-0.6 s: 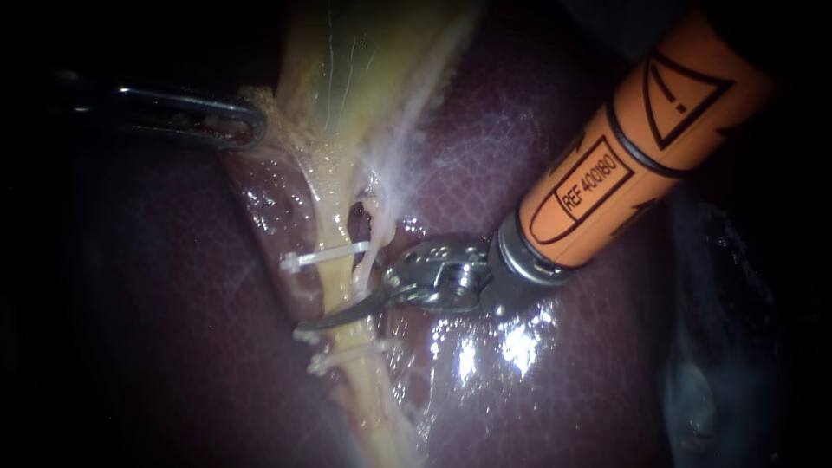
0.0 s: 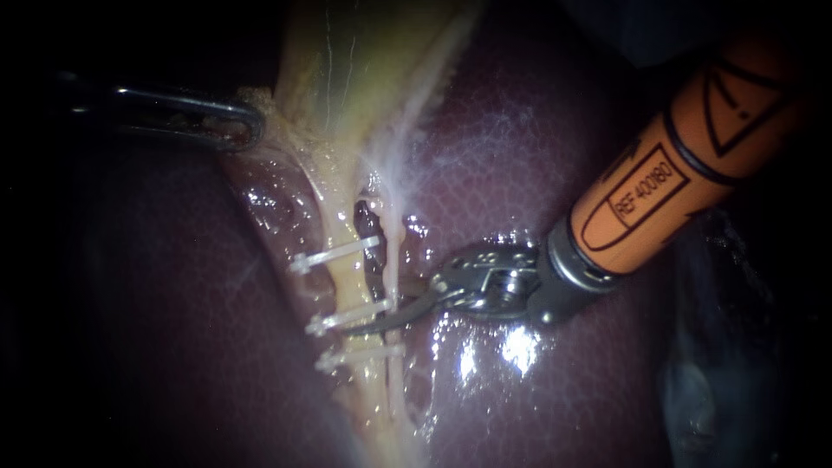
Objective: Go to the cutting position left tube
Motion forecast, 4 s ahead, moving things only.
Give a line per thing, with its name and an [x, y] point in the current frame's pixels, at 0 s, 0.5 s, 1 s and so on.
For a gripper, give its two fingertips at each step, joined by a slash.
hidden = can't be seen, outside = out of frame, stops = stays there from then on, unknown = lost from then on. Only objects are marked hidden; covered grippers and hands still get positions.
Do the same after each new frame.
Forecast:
right gripper: [338, 333]/[358, 291] [349, 335]/[364, 289] [360, 336]/[371, 286] [370, 338]/[378, 283] [349, 332]/[362, 288] [328, 325]/[346, 293] [306, 325]/[308, 290] [286, 326]/[263, 283] [287, 337]/[250, 281]

